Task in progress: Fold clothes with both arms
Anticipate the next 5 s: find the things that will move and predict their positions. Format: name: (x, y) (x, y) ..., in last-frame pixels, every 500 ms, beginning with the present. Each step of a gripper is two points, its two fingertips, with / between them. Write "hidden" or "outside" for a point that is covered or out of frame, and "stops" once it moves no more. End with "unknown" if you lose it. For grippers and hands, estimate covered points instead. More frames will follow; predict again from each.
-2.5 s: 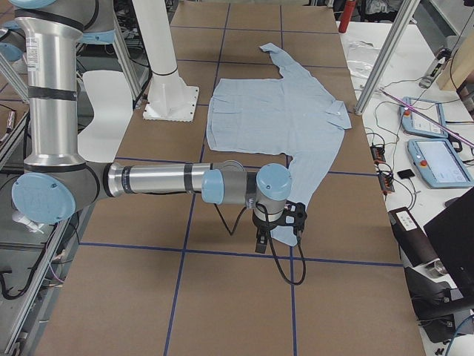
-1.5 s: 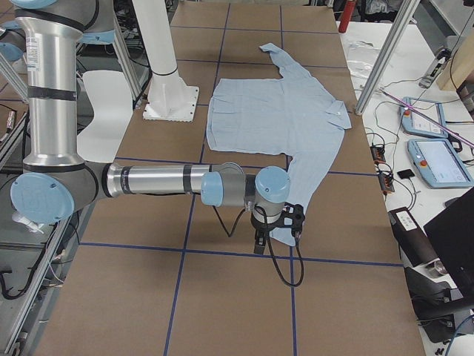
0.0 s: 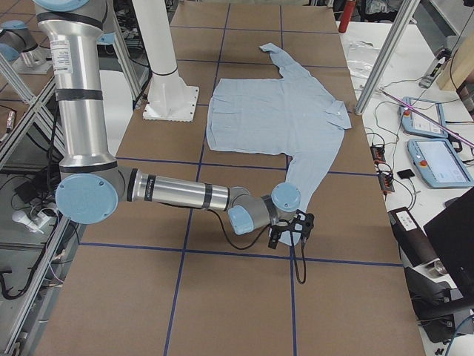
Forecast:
robot's right gripper: (280, 222)/(274, 243) (289, 232)/(287, 251) (290, 235)/(291, 252) (290, 237)/(292, 250) (291, 237)/(293, 248) (292, 239)/(293, 246) (293, 241)/(294, 245) (295, 239)/(295, 239) (298, 206)/(298, 206) (299, 152)/(299, 152) (302, 112)/(302, 112)

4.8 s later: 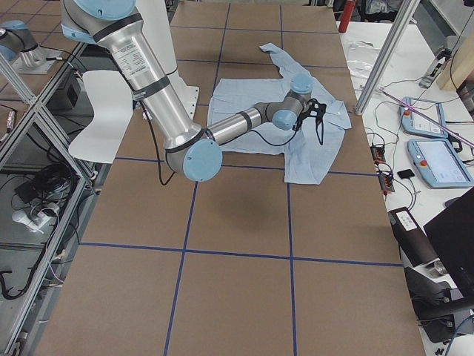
robot's left gripper: outside outside outside outside outside (269, 2)/(266, 6) (273, 15)/(272, 19) (270, 26)/(270, 30) (271, 33)/(272, 37) (271, 37)/(272, 41) (271, 40)/(271, 44)
robot's right gripper: (299, 128)/(299, 128) (303, 96)/(303, 96) (299, 83)/(299, 83) (298, 79)/(298, 79) (295, 75)/(294, 77) (294, 62)/(287, 74) (292, 68)/(283, 82) (287, 84)/(279, 100) (286, 98)/(279, 115) (286, 101)/(278, 118) (286, 103)/(278, 119)

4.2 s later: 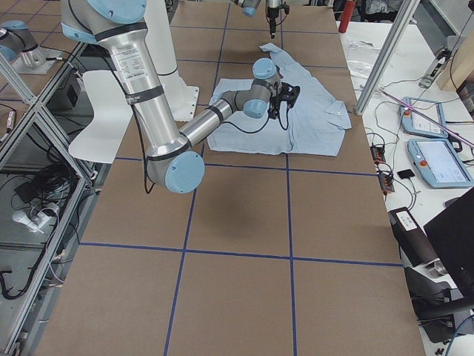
robot's left gripper: (271, 35)/(272, 39) (271, 39)/(272, 43) (271, 40)/(271, 44) (270, 41)/(271, 45) (269, 42)/(270, 46) (269, 43)/(270, 46) (270, 45)/(270, 45) (276, 46)/(276, 46) (284, 62)/(284, 62) (292, 81)/(293, 81) (296, 92)/(296, 92)
robot's right gripper: (286, 100)/(278, 117) (286, 102)/(278, 118) (285, 103)/(278, 119) (285, 103)/(278, 120) (285, 103)/(278, 120) (285, 103)/(278, 120) (285, 104)/(278, 121) (286, 110)/(278, 127) (286, 133)/(280, 152) (285, 144)/(279, 163) (285, 146)/(280, 165)

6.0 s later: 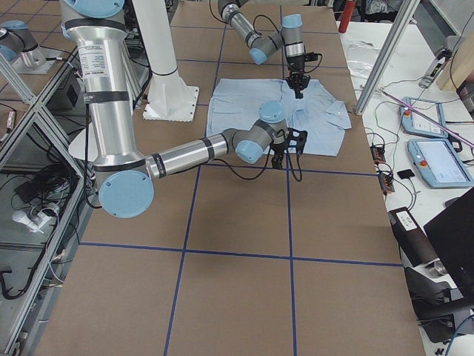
robot's left gripper: (299, 99)/(300, 99) (292, 93)/(305, 92) (281, 80)/(292, 77) (274, 69)/(282, 66) (273, 68)/(282, 65) (274, 68)/(282, 65) (274, 69)/(282, 66) (241, 76)/(248, 77) (216, 77)/(220, 83) stops
robot's right gripper: (286, 148)/(280, 167) (280, 144)/(274, 162) (252, 130)/(244, 146) (225, 136)/(216, 150) (220, 141)/(212, 153) (219, 144)/(212, 154) (216, 149)/(216, 149) (214, 144)/(214, 144) stops

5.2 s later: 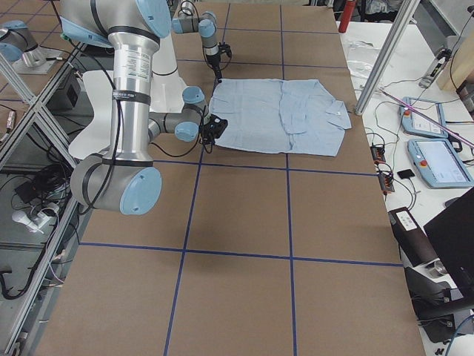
light blue shirt: (277, 116) (277, 116) (277, 116) (273, 115) (267, 112) (270, 112) (274, 113) (278, 113) (283, 113) (286, 114) (289, 115)
robot's left gripper: (218, 77)/(220, 83) (219, 78)/(221, 83) (225, 79)/(225, 79) (226, 73)/(226, 73) (214, 66)/(214, 66) (218, 59)/(218, 59) (244, 52)/(244, 52) (260, 47)/(260, 47) (277, 55)/(277, 55) (291, 60)/(291, 60) (300, 66)/(300, 66)
robot's right gripper: (214, 144)/(214, 144) (214, 144)/(214, 144) (214, 144)/(214, 144) (211, 139)/(211, 139) (195, 126)/(195, 126) (201, 118)/(201, 118) (225, 115)/(225, 115) (240, 115)/(240, 115) (265, 119)/(265, 119) (284, 127)/(284, 127) (300, 136)/(300, 136)

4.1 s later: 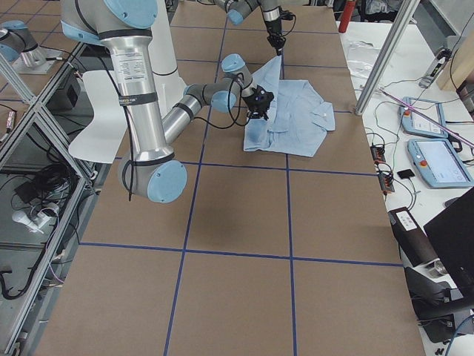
robot's left gripper: (280, 56)/(280, 56) (292, 61)/(292, 62) (301, 67)/(301, 67) (306, 73)/(306, 73) (308, 75)/(308, 75) (308, 75)/(309, 76) (307, 73)/(309, 74) stops
robot's right gripper: (268, 120)/(268, 120) (288, 129)/(288, 129) (302, 138)/(302, 138) (307, 144)/(307, 144) (310, 148)/(310, 148) (314, 146)/(309, 151) (311, 136)/(300, 149) (283, 140)/(270, 153) (268, 140)/(255, 152) (265, 142)/(254, 153) (260, 146)/(257, 148)

